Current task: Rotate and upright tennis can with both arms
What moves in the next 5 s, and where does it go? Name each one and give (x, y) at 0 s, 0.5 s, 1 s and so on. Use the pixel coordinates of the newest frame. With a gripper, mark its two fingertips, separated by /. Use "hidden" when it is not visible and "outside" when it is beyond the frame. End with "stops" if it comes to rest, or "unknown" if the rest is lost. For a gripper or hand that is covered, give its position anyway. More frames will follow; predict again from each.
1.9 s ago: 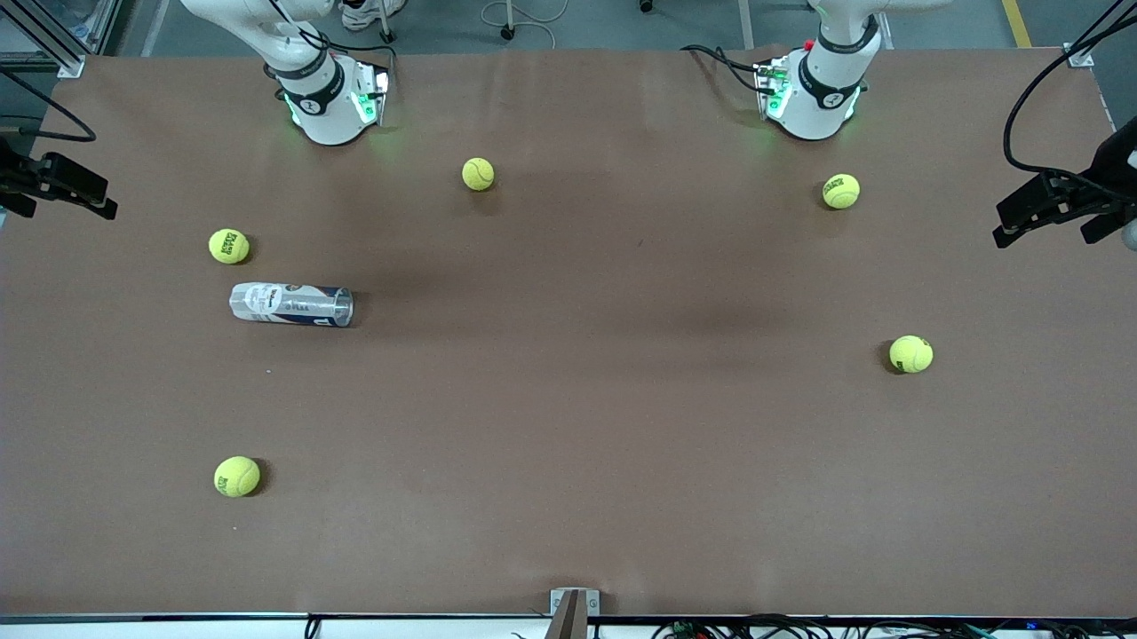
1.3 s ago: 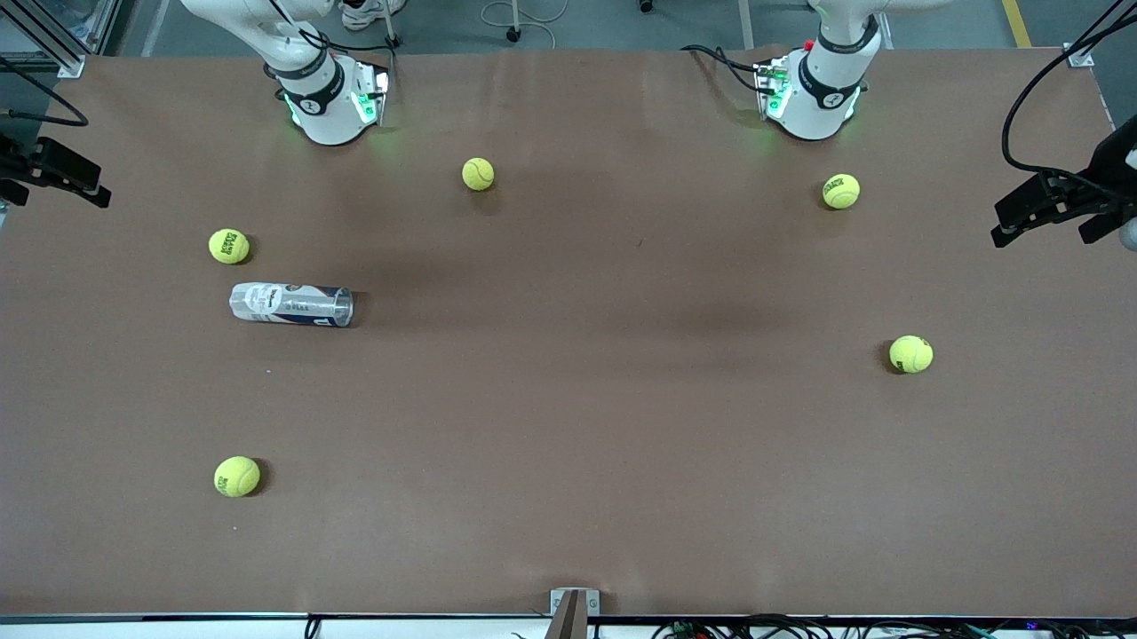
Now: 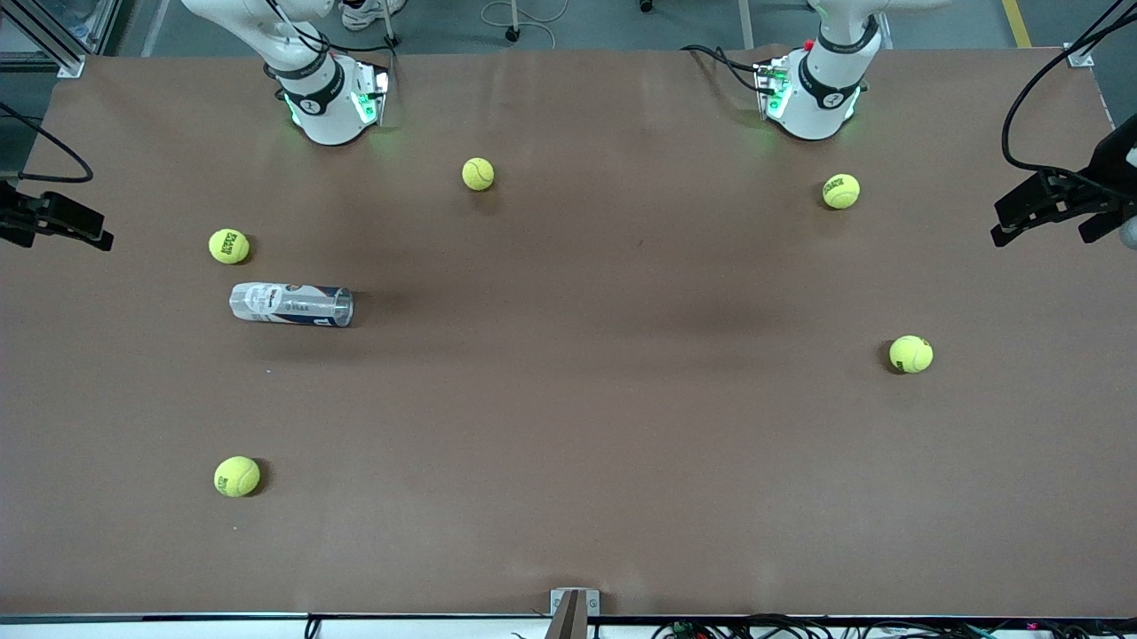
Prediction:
robot's right gripper: (36, 241)/(109, 244) (103, 245)/(156, 274) (187, 250)/(210, 301) (242, 258)/(247, 309) (269, 276)/(266, 324) (300, 282)/(294, 327) (284, 279)/(278, 324) (274, 283)/(267, 327) (280, 285)/(274, 327) (280, 289)/(277, 321) (287, 290)/(285, 320)

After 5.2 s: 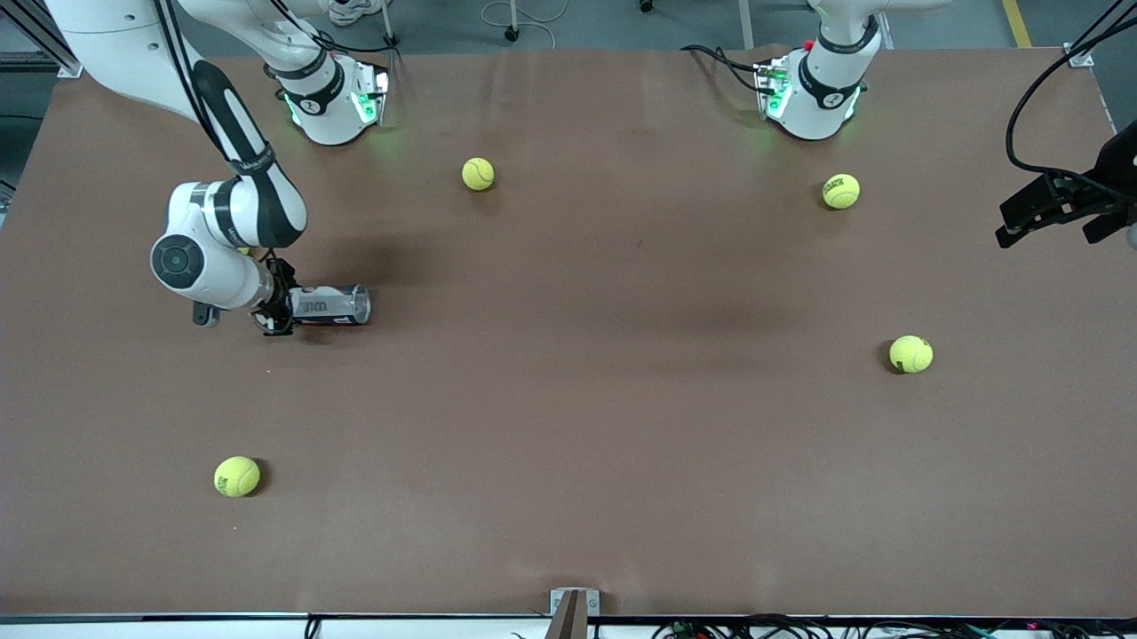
clear tennis ball can: (309, 304) (358, 303) (436, 296) (514, 288) (573, 295) (604, 307) (611, 312) stops
robot's left gripper: (1003, 241)/(1084, 236) (1004, 241)/(1085, 236) (1003, 241)/(1084, 236) (1003, 241)/(1084, 236) (1003, 241)/(1084, 236) (1003, 241)/(1084, 236) (1003, 241)/(1084, 236) (1003, 241)/(1084, 236) (1001, 242)/(1081, 237) (960, 264)/(1034, 261) (855, 259)/(910, 262)
robot's right gripper: (296, 290)/(295, 320) (341, 287)/(340, 320) (421, 280)/(421, 315) (501, 271)/(501, 306) (563, 278)/(563, 312) (589, 291)/(590, 323) (595, 301)/(599, 334) (597, 300)/(604, 342) (605, 299)/(613, 342) (601, 282)/(614, 327) (485, 320)/(520, 363)

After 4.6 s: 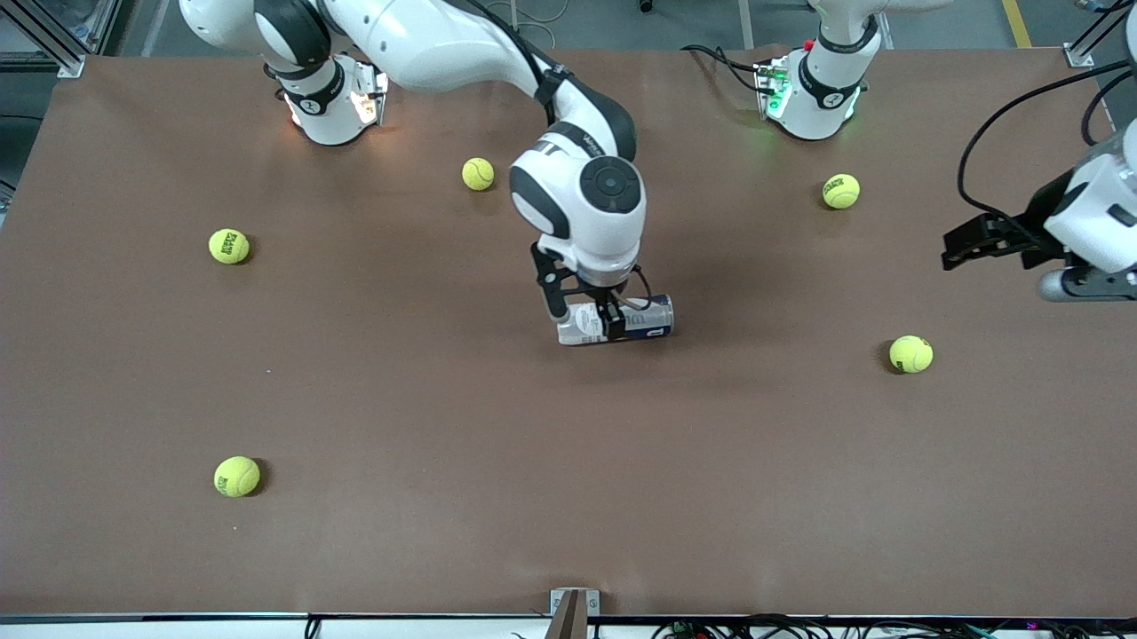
clear tennis ball can: (615, 319) (615, 319) (615, 319) (615, 319) (615, 319) (615, 319) (614, 322) (624, 334) (646, 342) (643, 323) (599, 298)
robot's left gripper: (943, 262)/(1016, 261) (839, 266)/(890, 269) (762, 301)/(792, 295) (712, 318)/(729, 314) (671, 324)/(687, 321) (654, 321)/(671, 319) (645, 322)/(652, 321) (649, 339)/(650, 339) (666, 349)/(669, 348) (646, 325)/(650, 325) (589, 294)/(593, 293)
robot's right gripper: (590, 286)/(607, 331) (460, 328)/(498, 369) (296, 356)/(350, 375) (137, 341)/(199, 346) (59, 302)/(129, 303) (38, 299)/(112, 300) (34, 297)/(109, 297) (32, 262)/(108, 262) (39, 234)/(115, 233) (30, 204)/(108, 203) (25, 198)/(104, 197)

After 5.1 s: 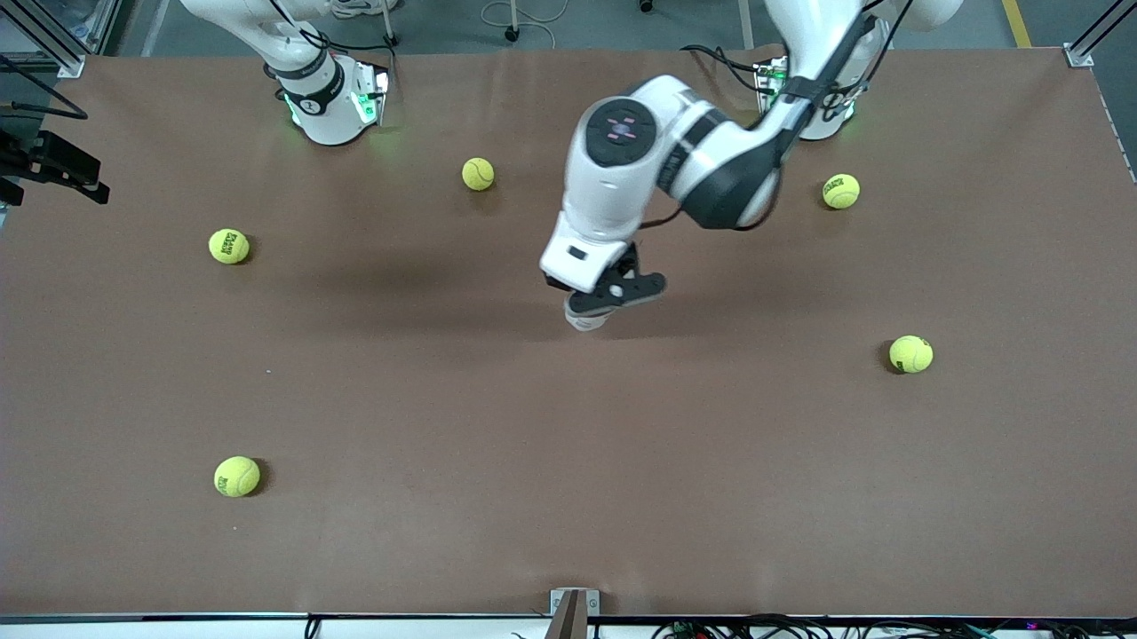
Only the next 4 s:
clear tennis ball can: (592, 295) (580, 291) (568, 288) stops
robot's left gripper: (582, 291)/(585, 290) (551, 286)/(554, 285) (543, 285)/(549, 284) (517, 285)/(561, 277) (506, 270)/(564, 261) (656, 306)/(722, 288) (855, 300)/(932, 288) (995, 247)/(1078, 241) (1035, 220)/(1121, 222)

